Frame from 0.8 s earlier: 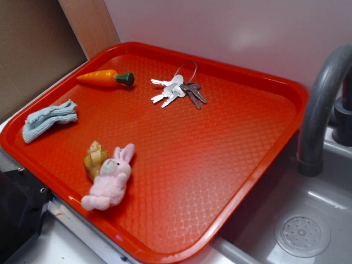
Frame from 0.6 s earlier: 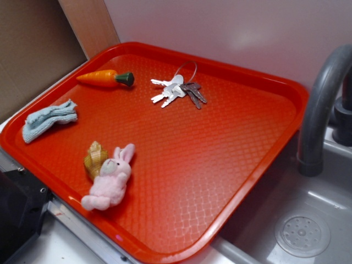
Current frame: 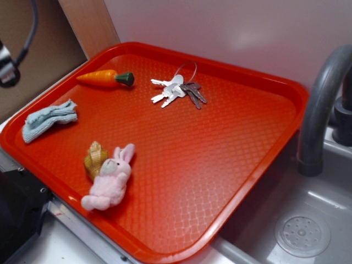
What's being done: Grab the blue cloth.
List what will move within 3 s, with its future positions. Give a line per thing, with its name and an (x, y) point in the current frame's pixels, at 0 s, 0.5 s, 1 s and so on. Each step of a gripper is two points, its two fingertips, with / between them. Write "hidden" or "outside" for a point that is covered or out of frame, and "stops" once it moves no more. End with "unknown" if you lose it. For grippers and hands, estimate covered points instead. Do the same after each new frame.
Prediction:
robot's right gripper: outside/(11, 71) (6, 98)/(16, 122) (28, 101)/(36, 123) (50, 99)/(59, 122) (47, 113)/(53, 128) (54, 120)/(56, 127) (52, 109)/(56, 115)

